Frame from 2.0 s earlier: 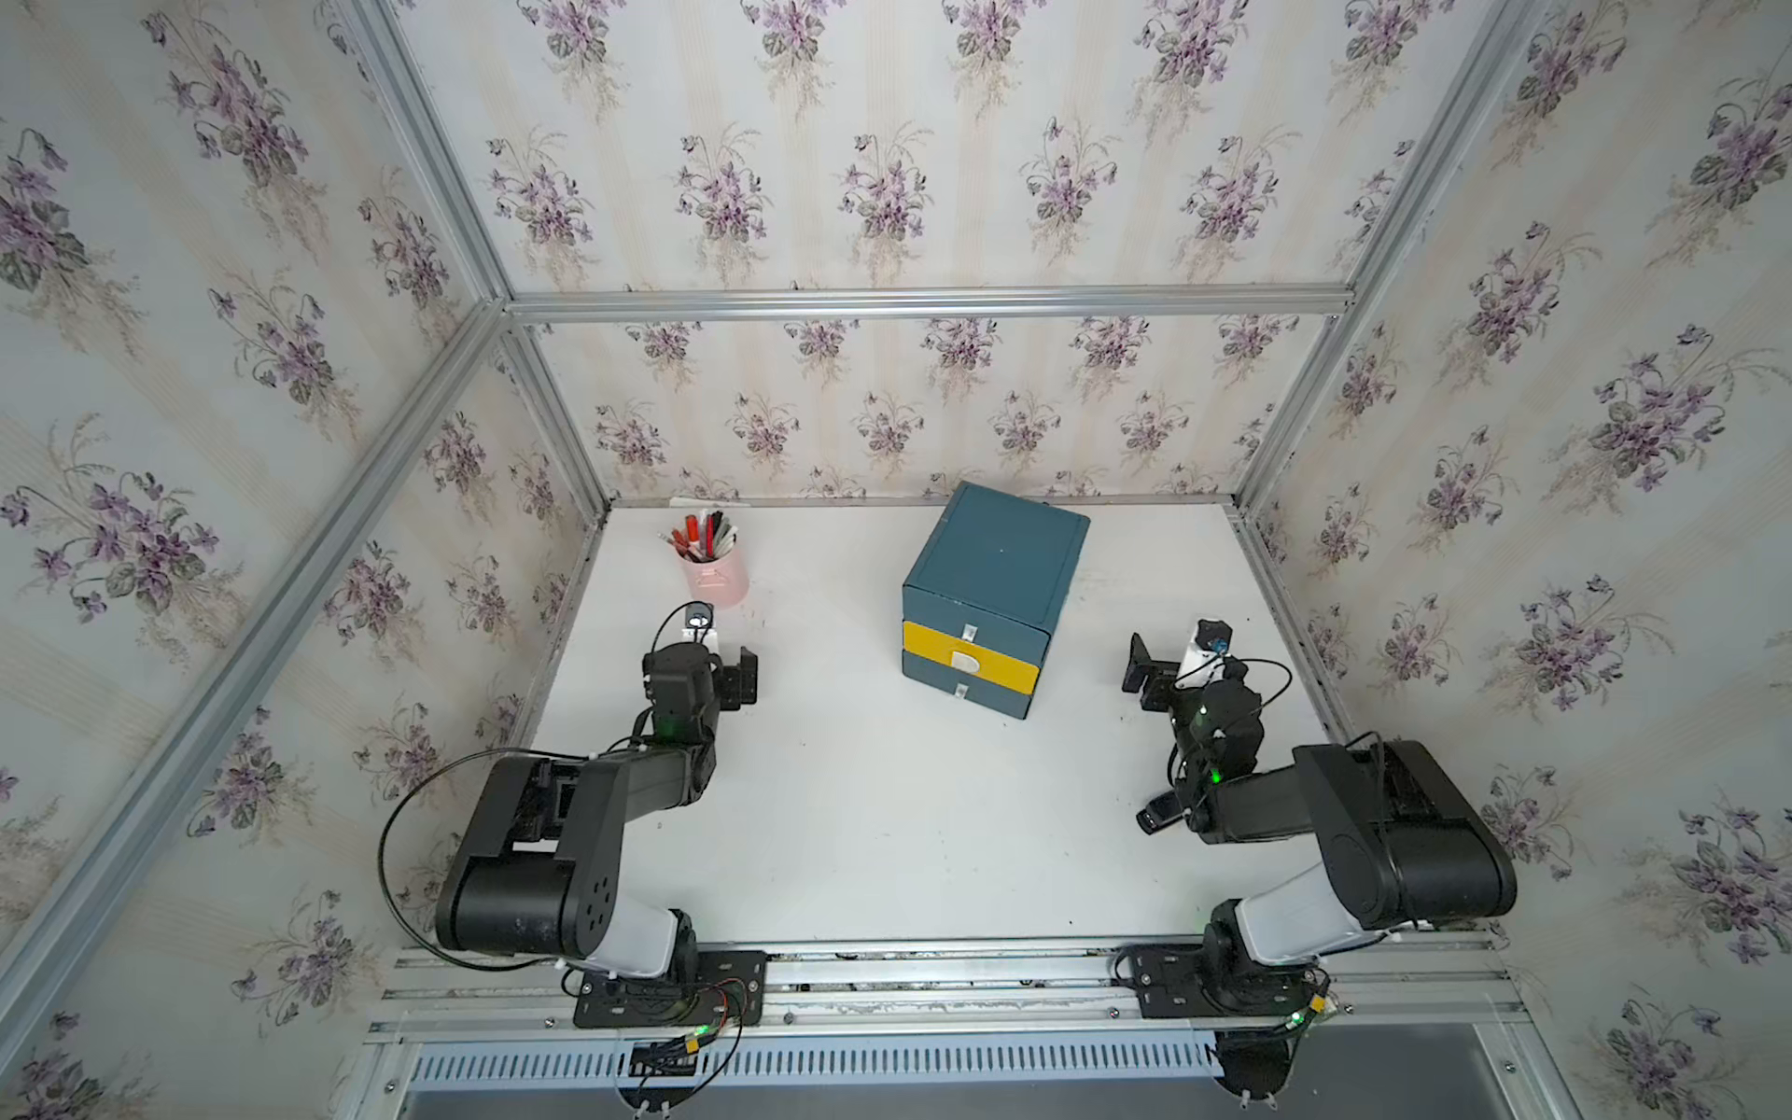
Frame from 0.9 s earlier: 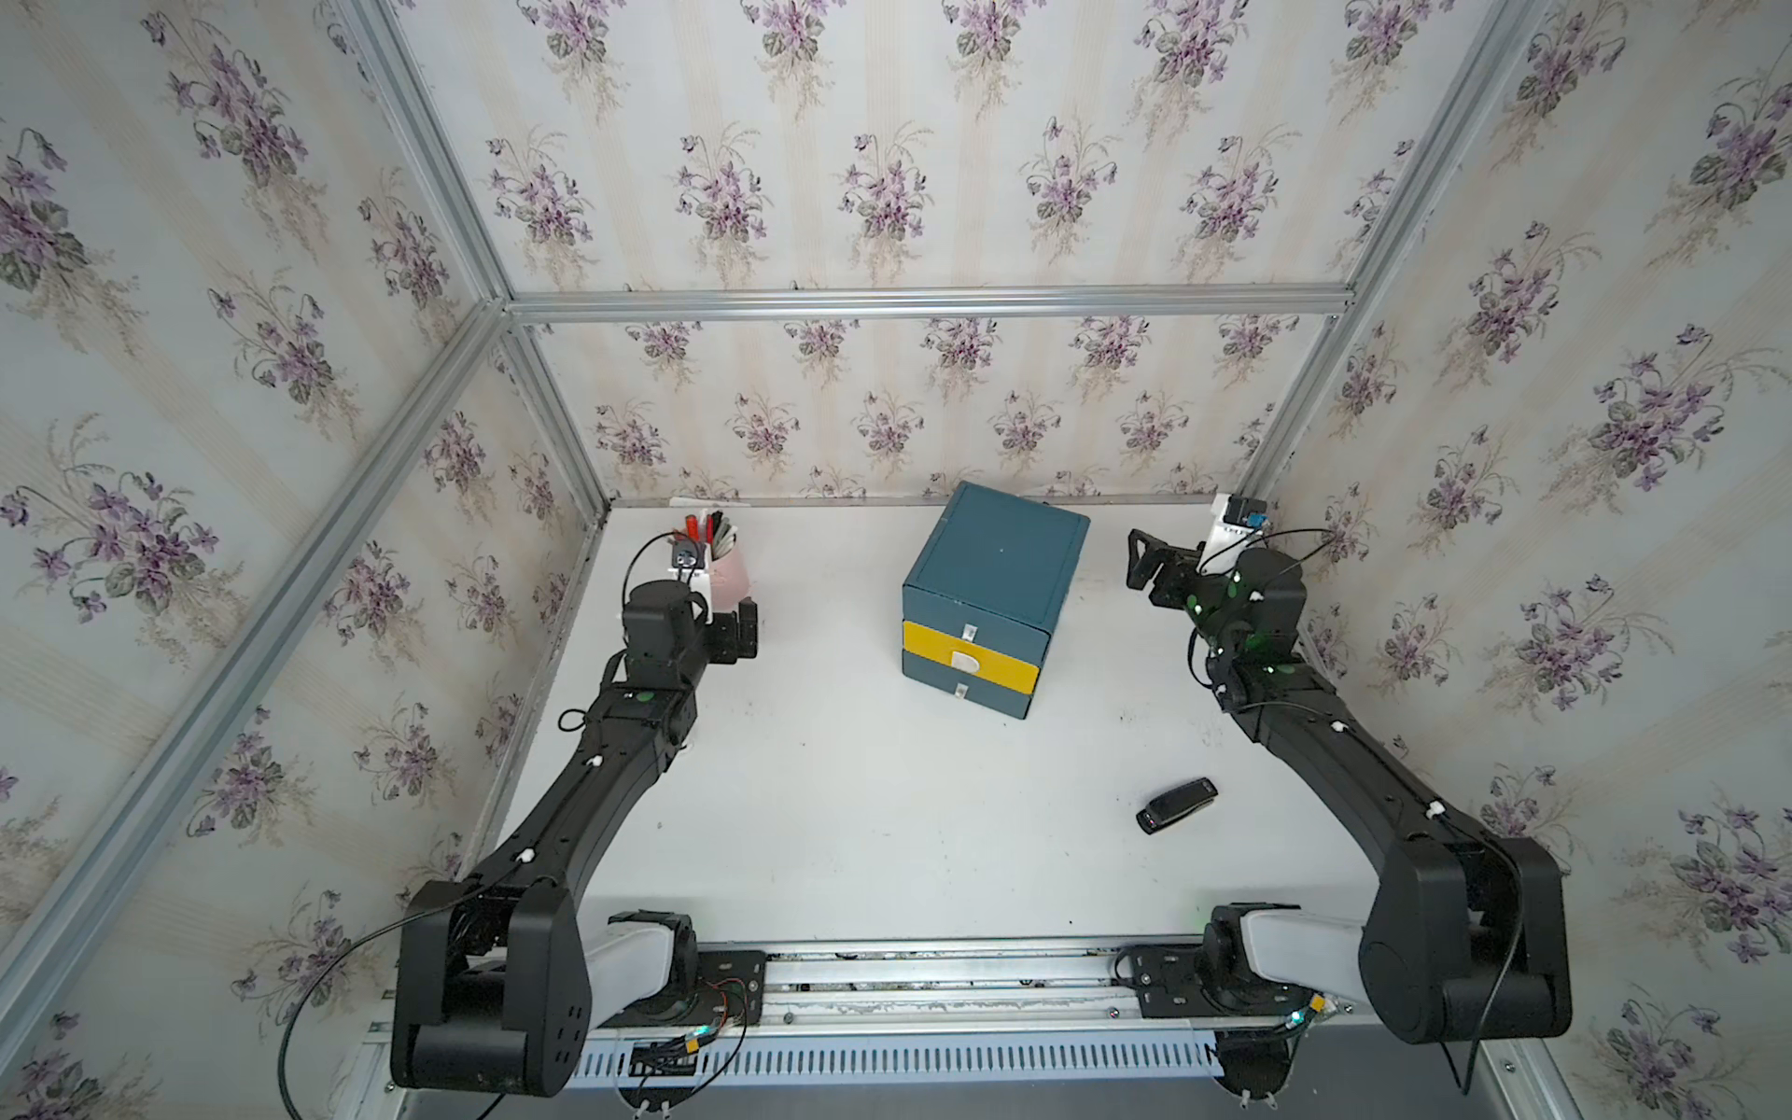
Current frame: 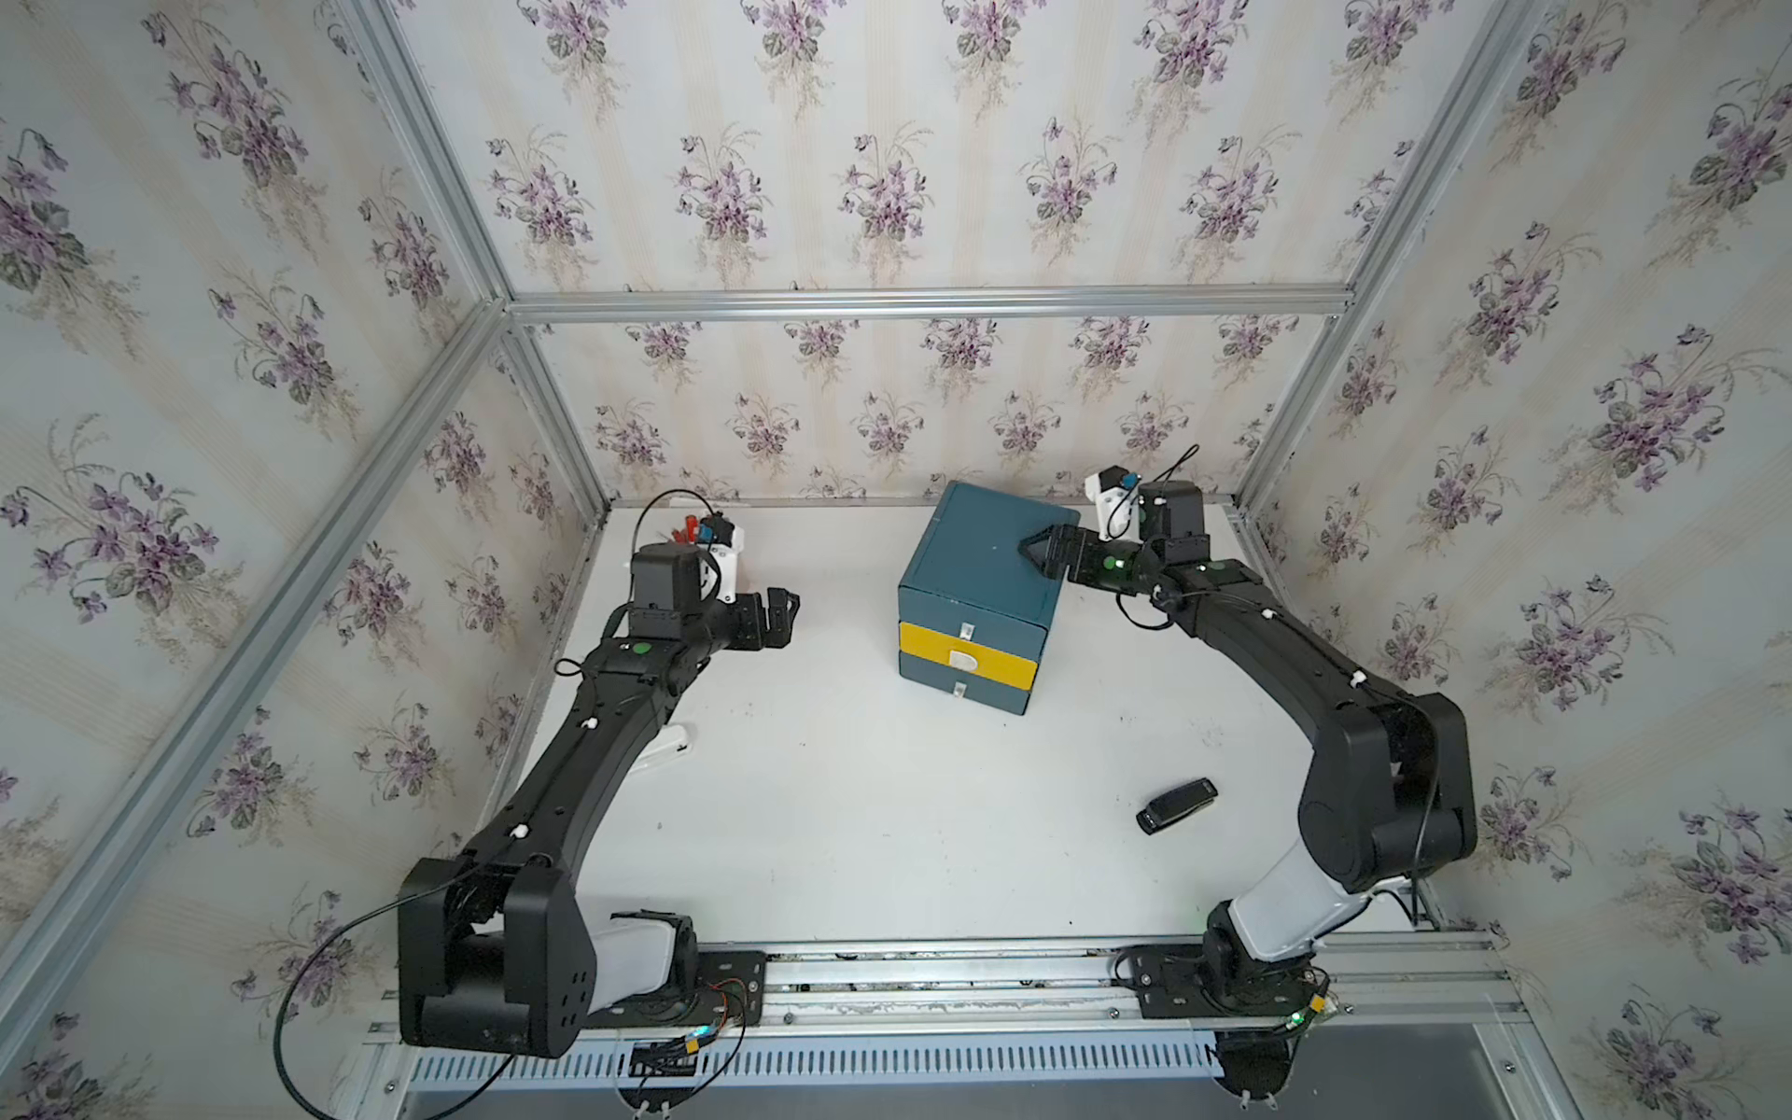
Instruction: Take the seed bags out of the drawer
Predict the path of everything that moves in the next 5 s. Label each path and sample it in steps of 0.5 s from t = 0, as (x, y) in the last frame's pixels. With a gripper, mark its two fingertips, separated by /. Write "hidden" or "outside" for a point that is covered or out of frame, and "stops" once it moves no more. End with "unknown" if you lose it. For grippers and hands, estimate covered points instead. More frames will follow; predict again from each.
teal drawer cabinet: (986, 594) (938, 588) (888, 597) (874, 601) (882, 599) stops
teal drawer: (988, 571) (938, 566) (887, 575) (872, 579) (882, 577) (893, 574) (893, 574) (893, 574) (895, 585) (898, 597) (904, 624)
yellow drawer: (983, 608) (935, 602) (888, 611) (875, 615) (885, 613) stops
robot's left gripper: (739, 598)/(800, 599) (738, 600)/(800, 598) (754, 613)/(813, 609) (790, 614)/(844, 609) (822, 610)/(873, 608) (827, 611)/(878, 610) (819, 605)/(868, 603) stops
robot's right gripper: (1019, 547)/(1066, 557) (961, 541)/(1005, 544) (892, 545)/(935, 543) (905, 555)/(952, 549) (918, 624)/(970, 612) (910, 662)/(960, 661) (901, 645)/(934, 654) (897, 638)/(919, 647) (901, 635)/(908, 637) (911, 646)/(913, 647) (919, 693)/(921, 693)

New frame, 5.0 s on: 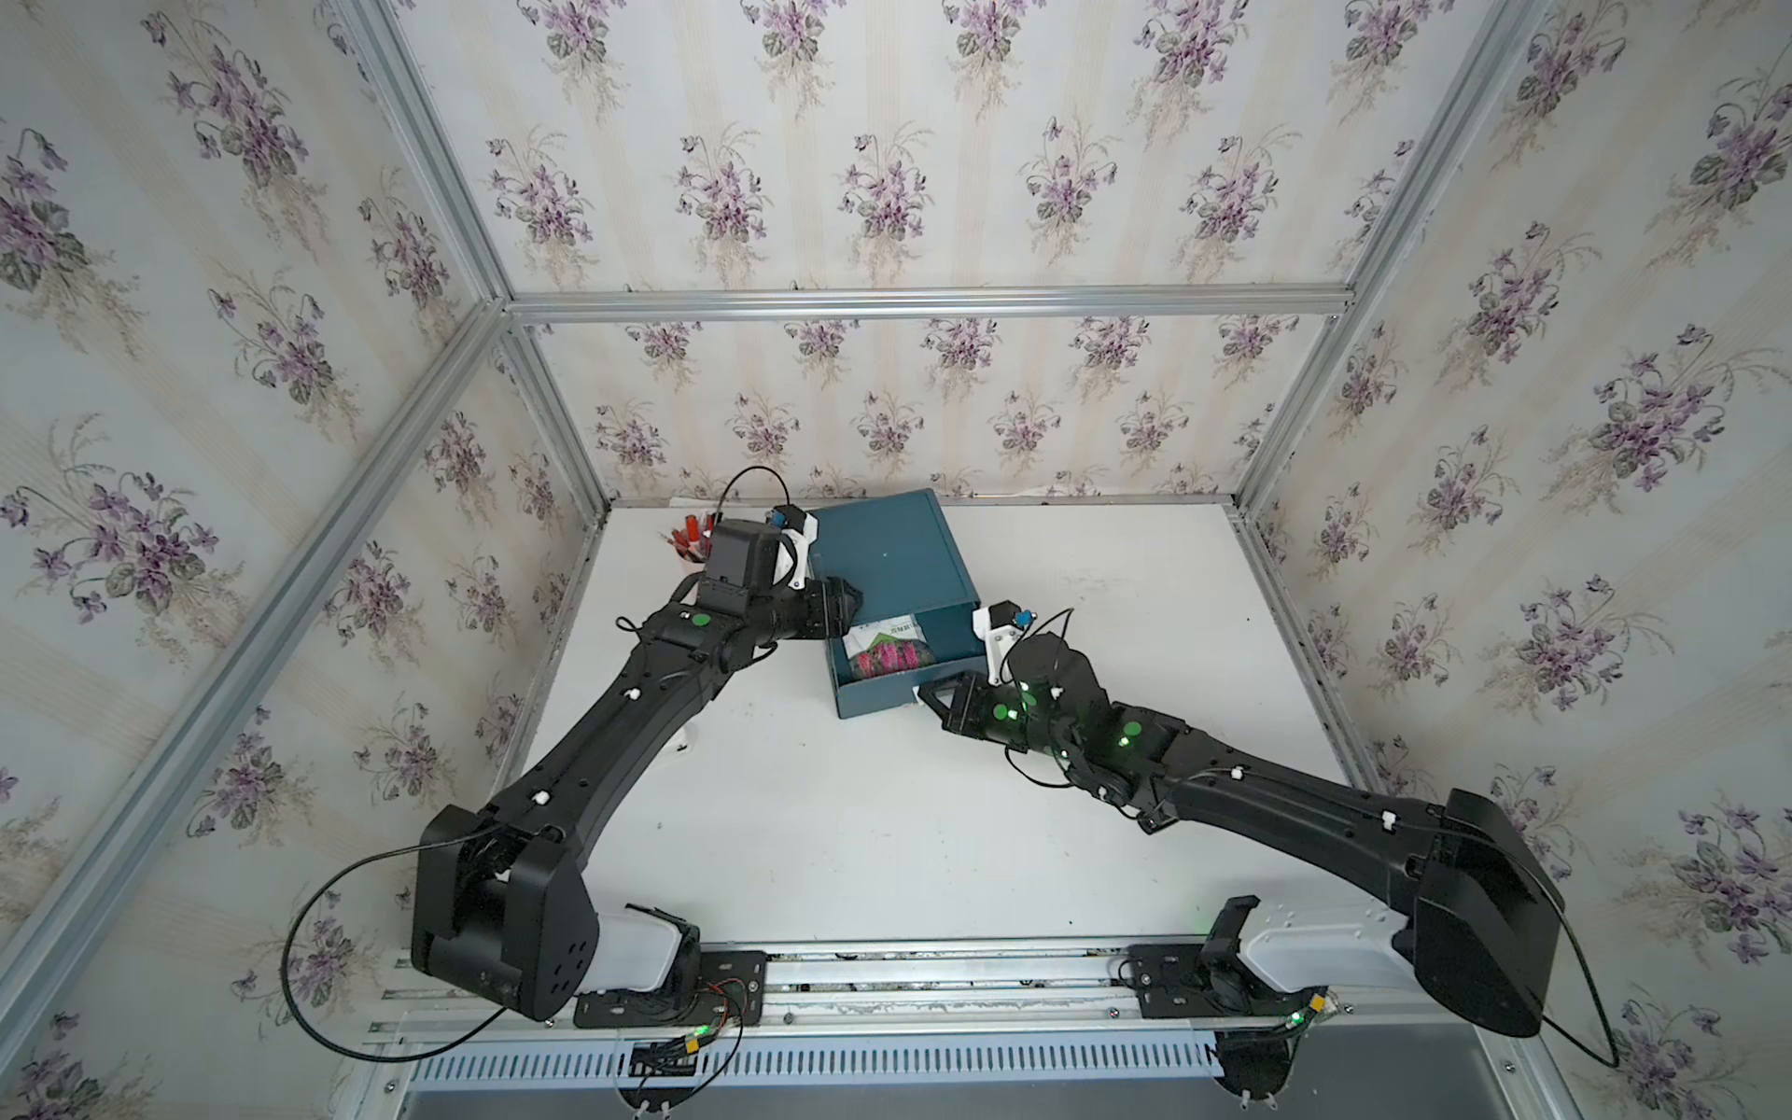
teal drawer: (904, 624) (912, 659) (917, 681) stops
green and white seed bag: (882, 630) (889, 661) (895, 681) stops
robot's right gripper: (919, 693)/(921, 693) (932, 731)/(934, 732) (937, 757)/(940, 758) (932, 764)/(953, 769) (943, 753)/(981, 760) (923, 688)/(963, 690) (913, 685)/(953, 681) (912, 683)/(948, 678) (902, 680)/(922, 678) stops

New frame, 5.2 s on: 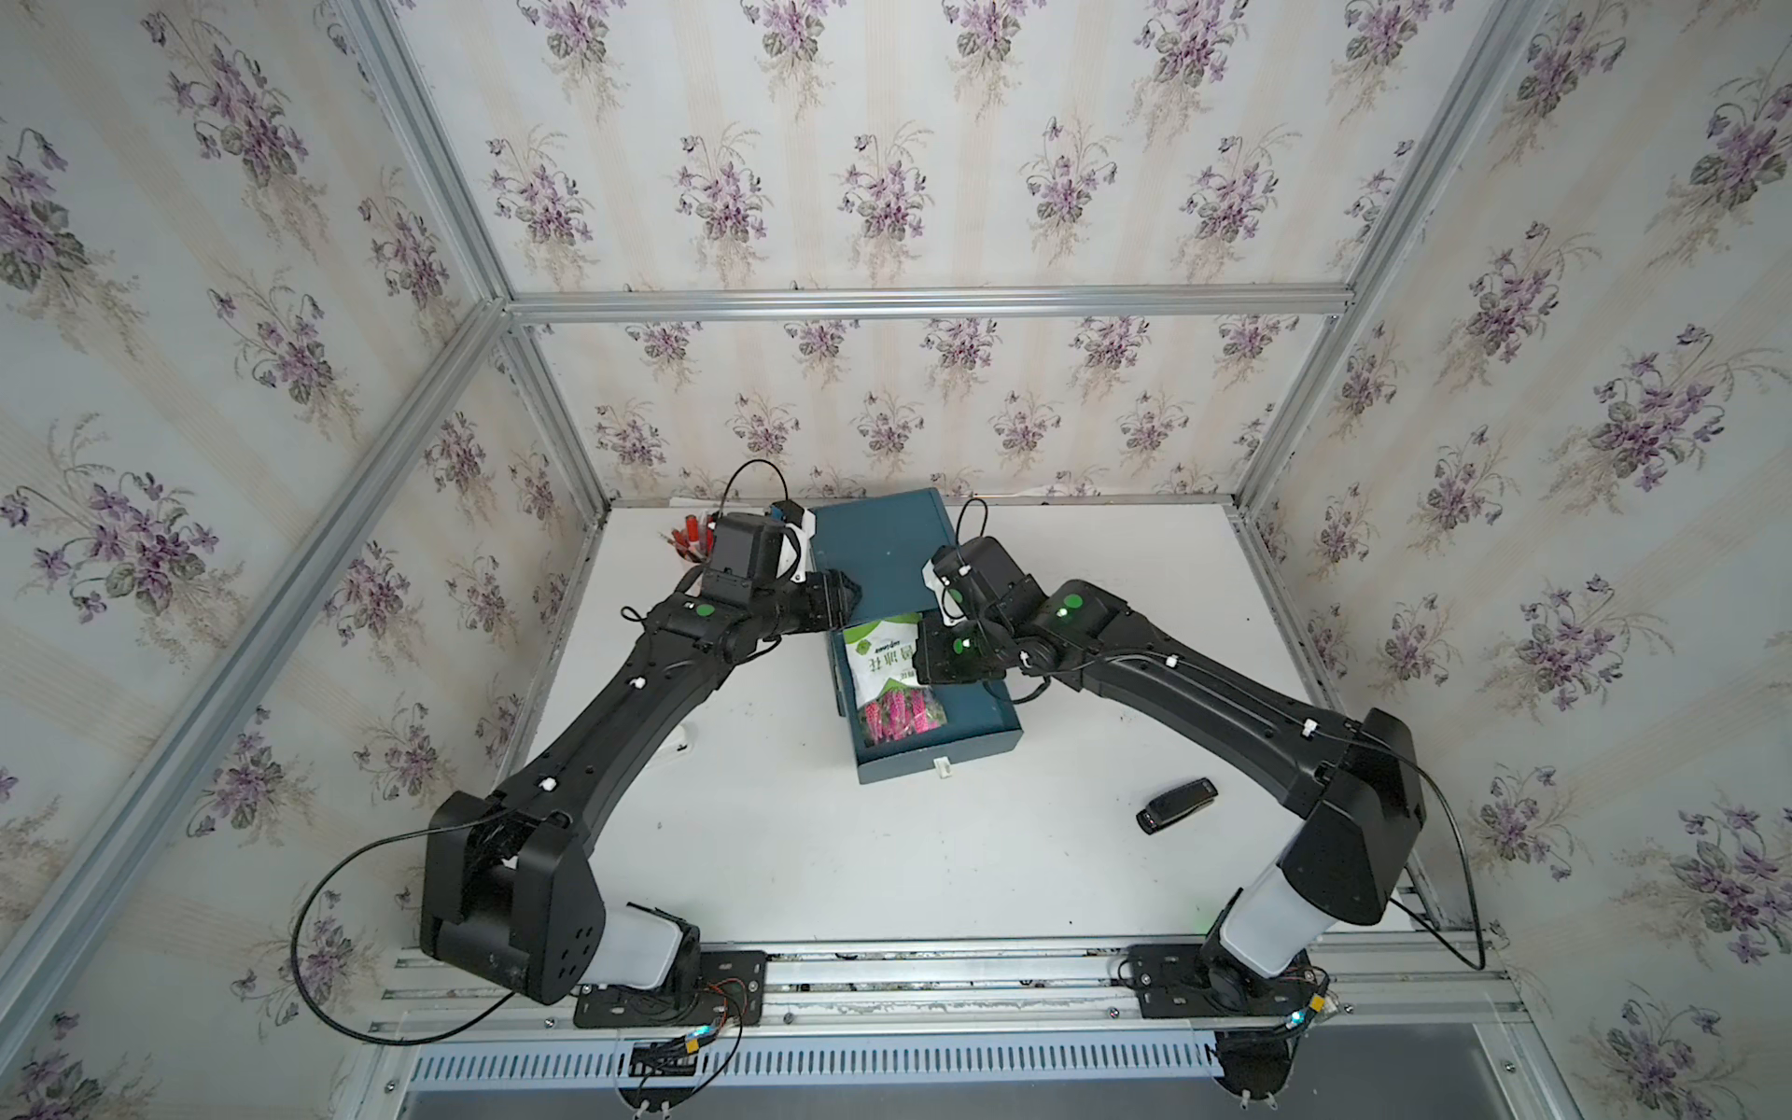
green and white seed bag: (893, 680) (922, 675) (988, 647) (1057, 614) (1090, 598) (1083, 597) stops
robot's right gripper: (914, 662)/(917, 662) (938, 656)/(941, 656) (994, 645)/(997, 645) (1113, 594)/(1115, 595) (1112, 580)/(1114, 581) (1101, 589)/(1103, 590) (1102, 598)/(1119, 604) (1088, 584)/(1137, 599) (1049, 594)/(1107, 607) (991, 660)/(1050, 662) (939, 748)/(1001, 739)

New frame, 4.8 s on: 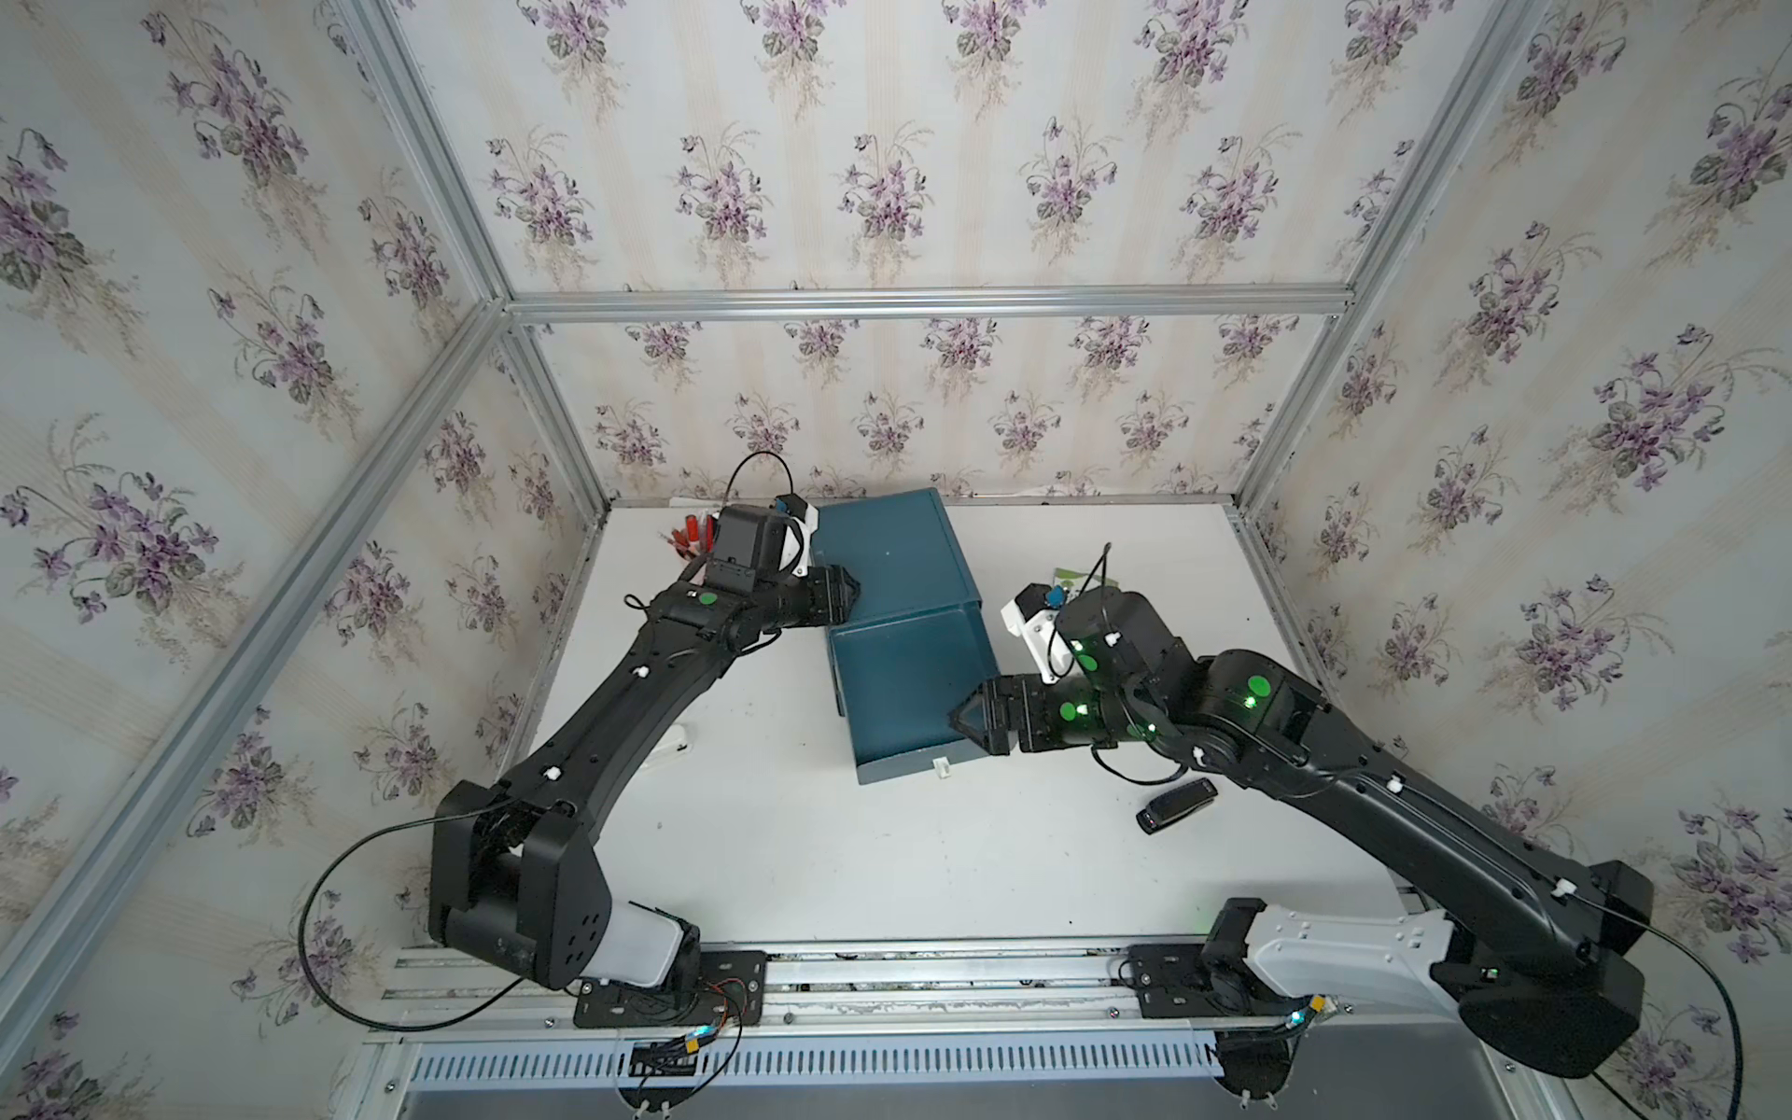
teal drawer: (921, 692) (921, 692) (921, 689) (921, 687) (915, 660) (907, 627) (899, 594) (893, 574) stops
robot's right gripper: (951, 719)/(1011, 713) (923, 796)/(984, 783) (902, 795)/(964, 778) (891, 777)/(951, 758) (882, 752)/(939, 732) (884, 708)/(939, 691) (885, 663)/(937, 650) (879, 641)/(931, 630) (897, 664)/(964, 651) (906, 700)/(968, 684) (889, 690)/(953, 667)

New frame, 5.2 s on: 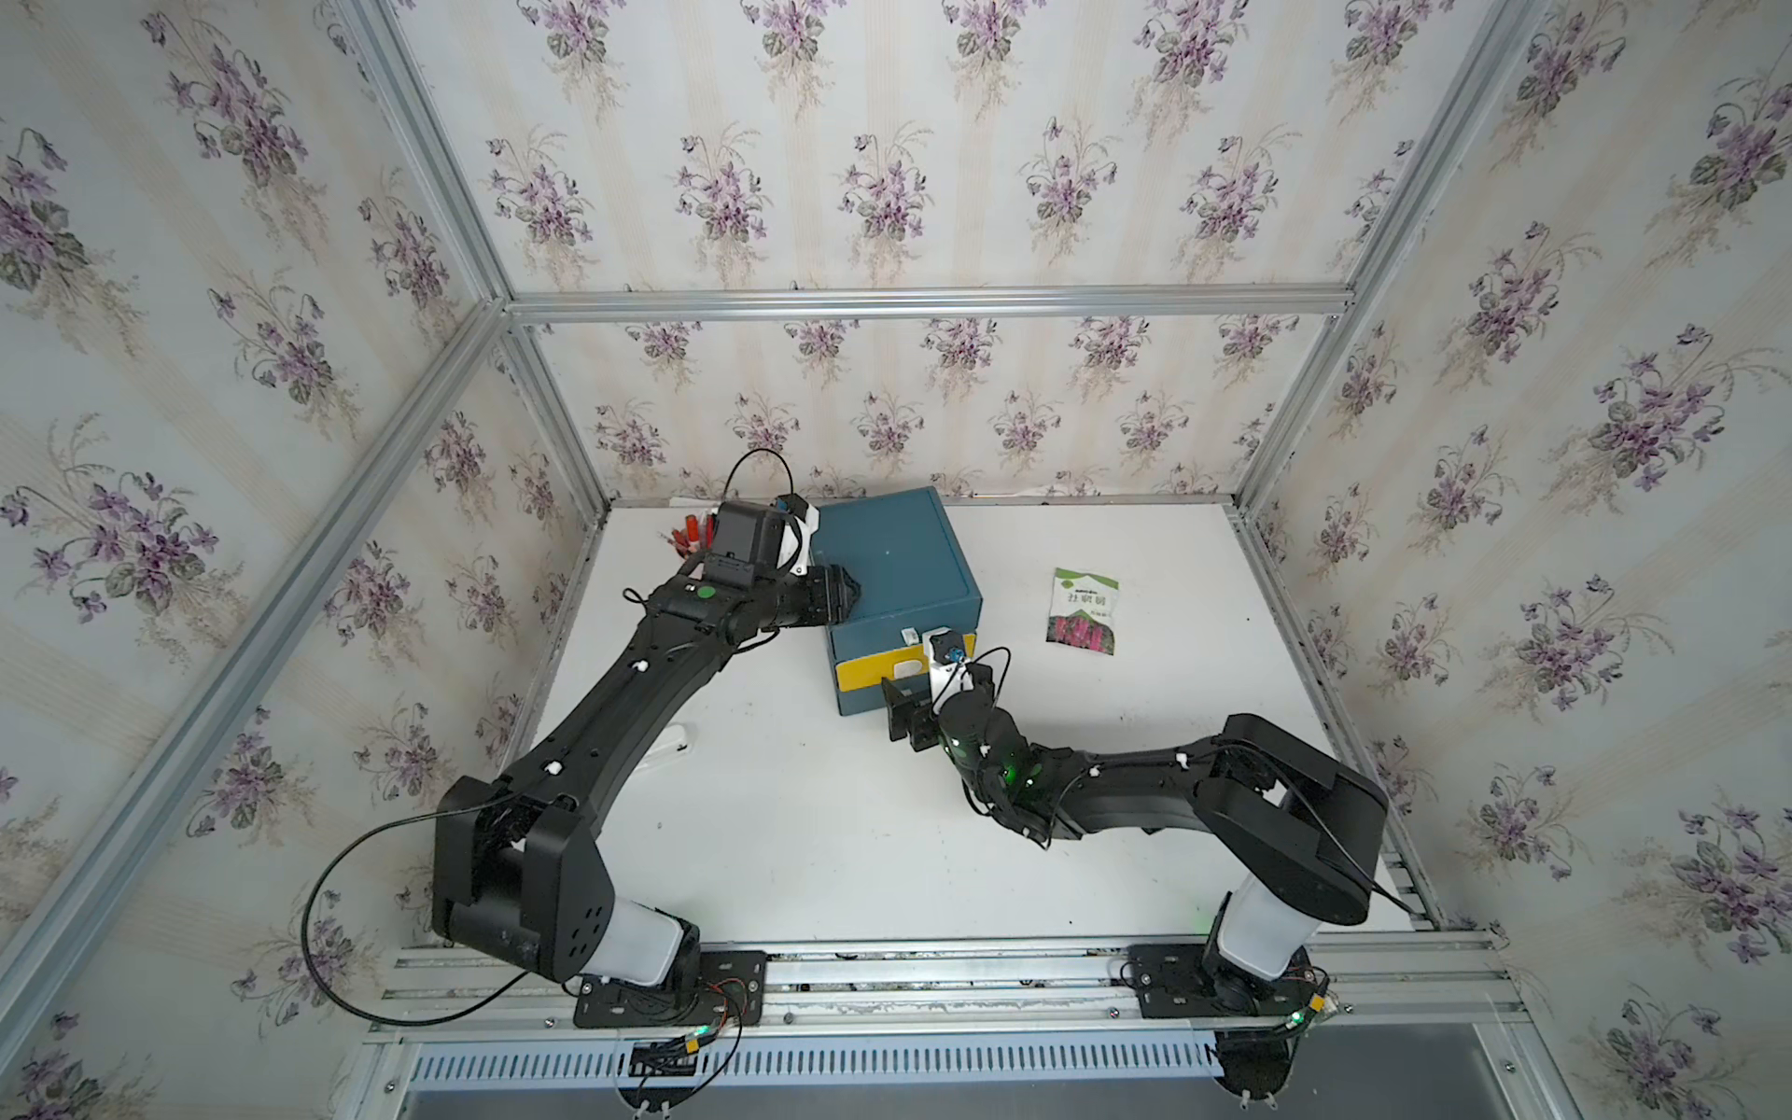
yellow drawer: (896, 610) (896, 608) (895, 607) (894, 606) (893, 605) (890, 601) (890, 599) (890, 601) (893, 610) (900, 630) (912, 661)
robot's right gripper: (885, 680)/(948, 660) (886, 672)/(943, 656) (886, 669)/(930, 655) (897, 664)/(915, 658) (883, 674)/(931, 658) (878, 661)/(925, 648) (891, 658)/(914, 651) (890, 659)/(914, 651) (896, 669)/(920, 660) (902, 690)/(926, 680) (916, 724)/(940, 714)

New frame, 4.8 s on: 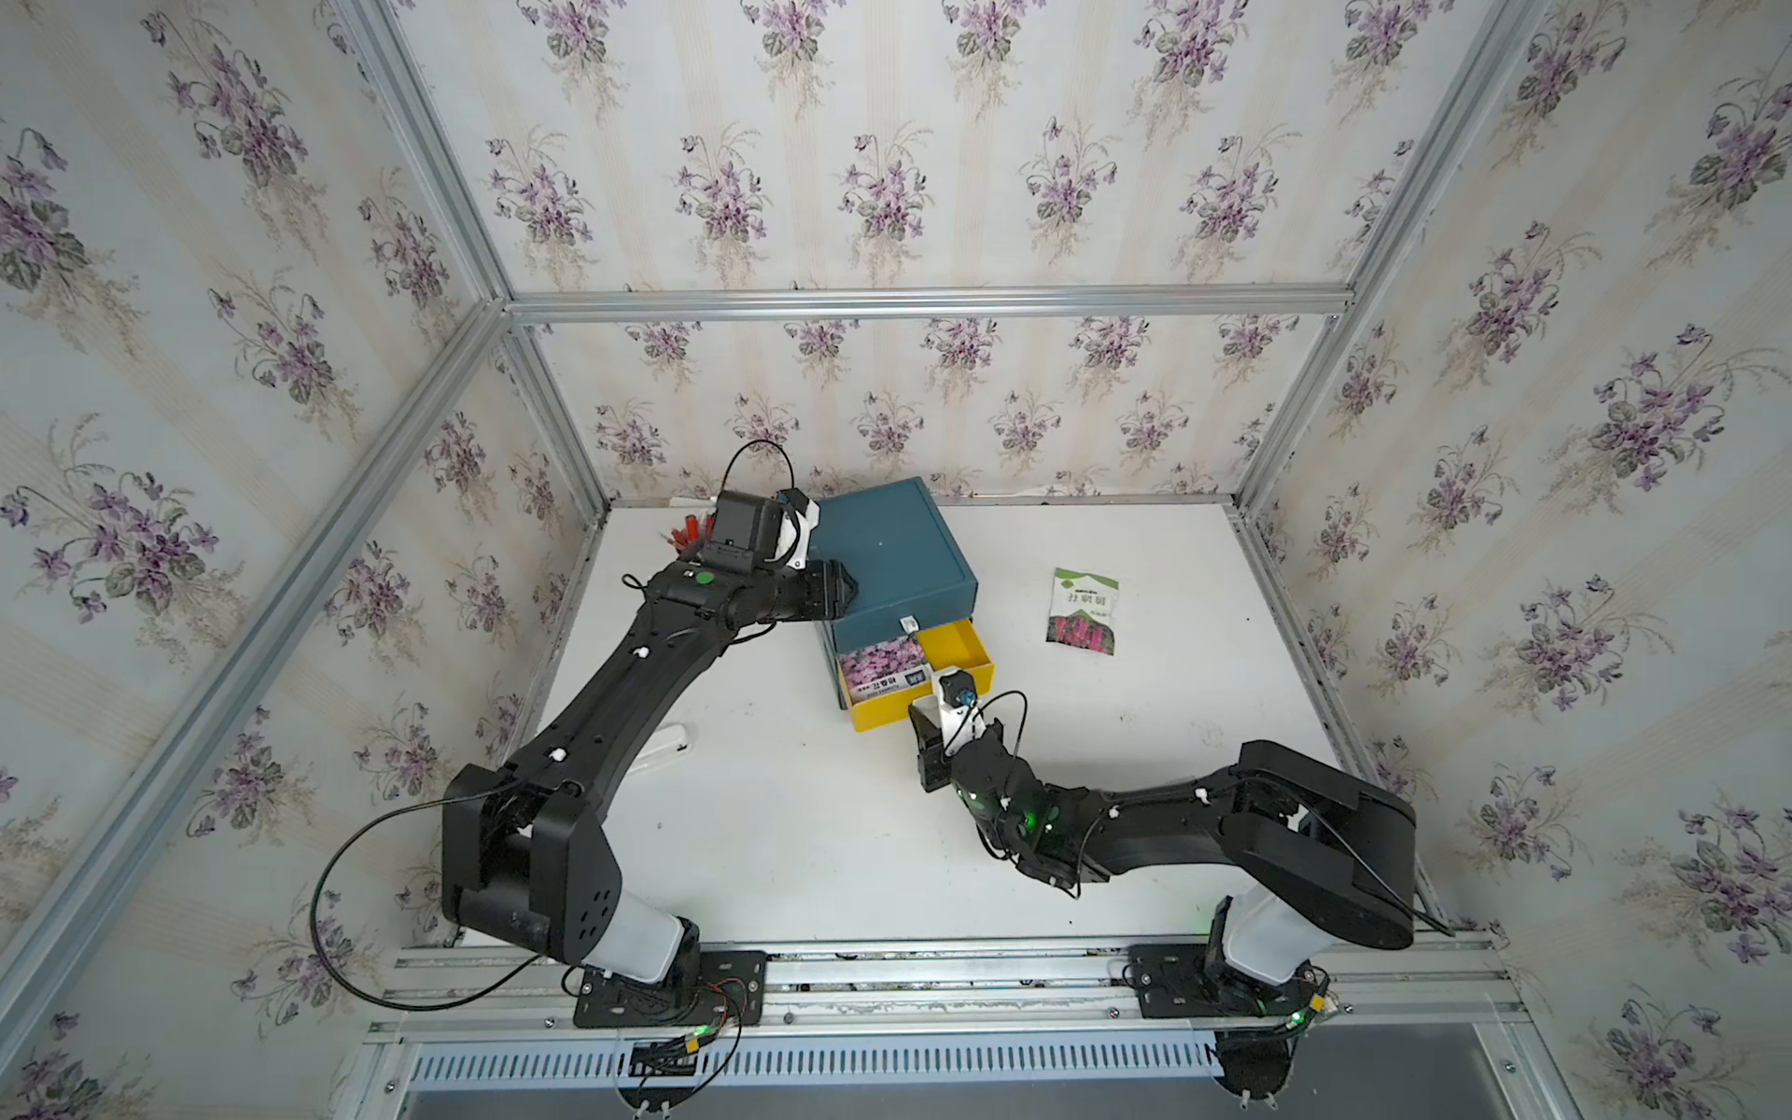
yellow drawer: (907, 647) (918, 679) (925, 699) stops
pink flower seed bag: (879, 647) (891, 679) (899, 699) stops
robot's right gripper: (911, 710)/(935, 700) (923, 745)/(948, 735) (936, 768)/(961, 758) (931, 773)/(962, 762) (934, 776)/(992, 758) (923, 727)/(991, 709) (911, 691)/(967, 680) (912, 704)/(962, 693) (911, 697)/(957, 688) (905, 707)/(944, 698) (913, 707)/(933, 703)

